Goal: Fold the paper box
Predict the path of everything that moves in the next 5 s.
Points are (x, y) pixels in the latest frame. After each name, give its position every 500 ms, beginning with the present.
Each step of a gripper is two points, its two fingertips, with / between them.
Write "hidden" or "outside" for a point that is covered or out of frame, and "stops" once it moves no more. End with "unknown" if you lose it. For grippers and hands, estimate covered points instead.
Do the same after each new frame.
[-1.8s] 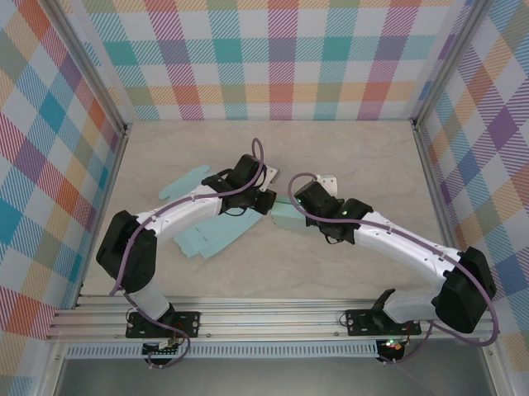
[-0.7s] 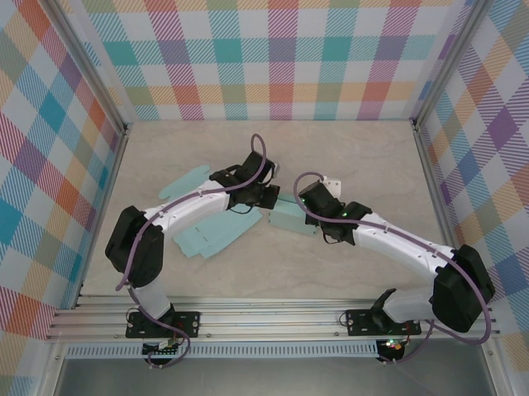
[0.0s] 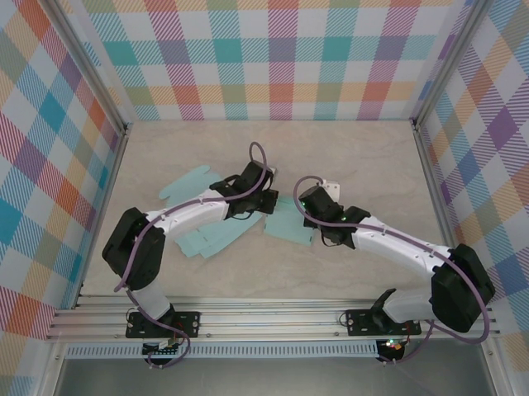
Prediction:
light blue folded paper box: (291, 218) (290, 215) (289, 208) (286, 205) (283, 206) (279, 211) stops
robot's left gripper: (271, 200)/(271, 200) (269, 203)/(269, 203) (269, 189)/(269, 189) (270, 187)/(270, 187) (263, 189)/(274, 191) (246, 187)/(271, 187) (243, 193)/(264, 188) (249, 206)/(261, 202) (252, 203)/(261, 201) stops
robot's right gripper: (317, 210)/(318, 210) (315, 208)/(315, 208) (314, 197)/(314, 197) (314, 198)/(315, 197) (309, 201)/(310, 201) (306, 203)/(306, 202) (304, 203)/(304, 203) (300, 207)/(305, 205) (295, 208)/(314, 202) (296, 197)/(324, 199) (286, 206)/(313, 209)

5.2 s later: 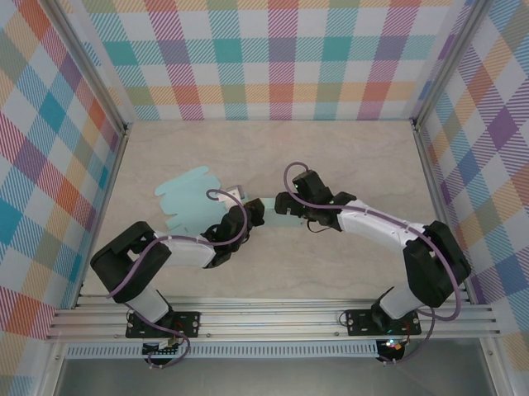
light blue folded paper box: (279, 213) (279, 212) (280, 211) (280, 212) (279, 213) (279, 213) (279, 214) (278, 213) (279, 206) (308, 189) (326, 186)
robot's left gripper: (254, 202)/(258, 201) (254, 202)/(258, 201) (254, 202)/(258, 200) (254, 202)/(258, 201) (252, 206)/(262, 204) (242, 190)/(264, 193) (261, 189)/(276, 211) (265, 193)/(276, 217) (268, 202)/(272, 212) (297, 184)/(299, 195) (329, 175)/(329, 187)
robot's right gripper: (281, 204)/(309, 207) (289, 202)/(304, 205) (302, 205)/(306, 205) (303, 204)/(305, 205) (302, 204)/(308, 205) (294, 193)/(309, 195) (319, 192)/(348, 198) (335, 204)/(364, 212) (339, 203)/(368, 212) (349, 204)/(377, 211) (361, 203)/(386, 207)

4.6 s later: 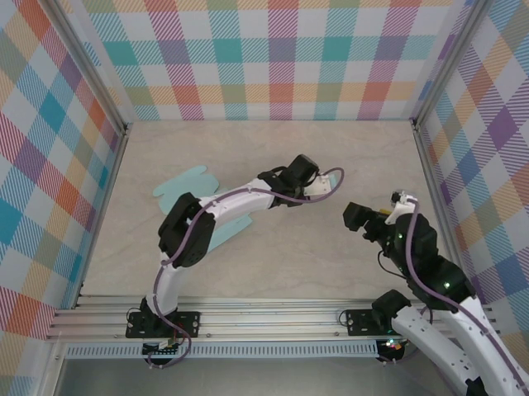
light blue folded paper box: (315, 186) (329, 186) (338, 186) stops
light blue flat box blank: (201, 213) (201, 213) (201, 213) (201, 213) (201, 213) (201, 213) (201, 213) (197, 212) (217, 215) (240, 214) (245, 211)
robot's left gripper: (302, 181)/(303, 192) (330, 175)/(330, 187) (323, 182)/(324, 210) (264, 179)/(284, 204) (170, 210)/(204, 206) (147, 227)/(180, 217) (151, 229)/(183, 219) (149, 229)/(181, 219) (153, 229)/(185, 220) (178, 216)/(209, 215) (222, 175)/(243, 196)
robot's right gripper: (350, 203)/(378, 210) (362, 203)/(387, 208) (362, 201)/(388, 210) (336, 190)/(365, 196) (276, 198)/(298, 200) (247, 202)/(264, 202) (240, 200)/(255, 200) (234, 199)/(242, 199) (247, 208)/(247, 208) (275, 198)/(275, 198) (277, 199)/(278, 198)

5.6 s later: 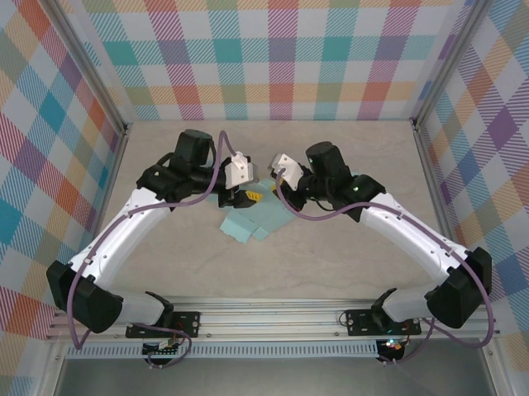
light blue flat box blank: (245, 196) (239, 198) (234, 200) (237, 198) (246, 192) (250, 187) (248, 187) (245, 186) (248, 206) (252, 209) (254, 206)
robot's left gripper: (259, 178)/(260, 196) (262, 177)/(262, 189) (263, 185)/(263, 185) (260, 173)/(260, 173) (255, 161)/(255, 161) (250, 156)/(250, 157) (227, 140)/(248, 170) (210, 123)/(236, 153) (198, 103)/(224, 124) (220, 131)/(234, 151) (223, 146)/(233, 167)
robot's right gripper: (272, 189)/(273, 188) (269, 189)/(269, 188) (269, 190)/(270, 189) (299, 206)/(316, 183) (304, 207)/(316, 188) (305, 201)/(307, 196) (314, 188)/(315, 188) (284, 194)/(285, 194) (281, 204)/(282, 204) (276, 184)/(277, 184) (276, 187)/(277, 187)

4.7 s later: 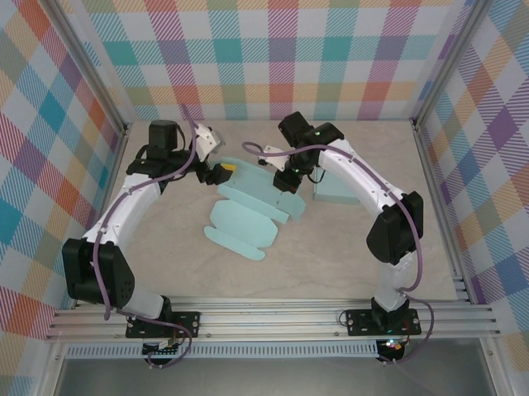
light blue flat box blank: (254, 206) (254, 206) (255, 205) (259, 208) (264, 212) stops
robot's left gripper: (223, 147)/(234, 167) (224, 149)/(231, 168) (229, 163)/(230, 167) (236, 176)/(236, 176) (236, 182)/(236, 182) (237, 181)/(237, 181) (237, 185)/(237, 186) (238, 188)/(238, 188) (239, 189)/(239, 190) (236, 171)/(243, 185) (244, 178)/(250, 193)
robot's right gripper: (278, 187)/(278, 186) (276, 188)/(276, 187) (275, 187)/(275, 187) (285, 196)/(295, 182) (328, 182)/(344, 182) (314, 192)/(327, 193) (320, 186)/(334, 187) (314, 200)/(331, 197) (300, 200)/(302, 199) (296, 199)/(297, 199) (294, 197)/(295, 196)

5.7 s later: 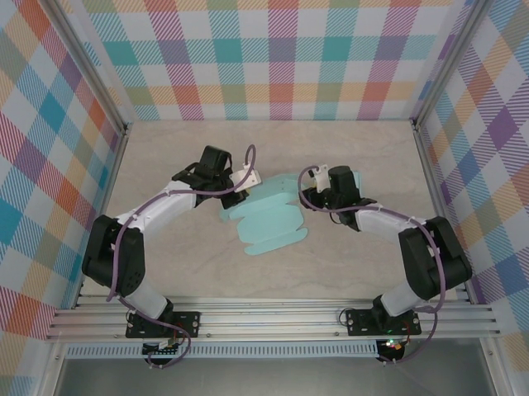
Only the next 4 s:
robot's left gripper: (247, 191)/(247, 191) (248, 191)/(249, 191) (250, 187)/(250, 188) (251, 185)/(251, 185) (259, 187)/(259, 188) (258, 187)/(258, 188) (256, 184)/(258, 193) (252, 181)/(259, 199) (233, 176)/(253, 179)
robot's right gripper: (301, 193)/(311, 188) (302, 170)/(314, 170) (297, 169)/(310, 171) (292, 179)/(304, 181) (289, 182)/(304, 190) (280, 176)/(294, 186) (283, 175)/(287, 178) (281, 173)/(282, 174) (281, 173)/(281, 174)

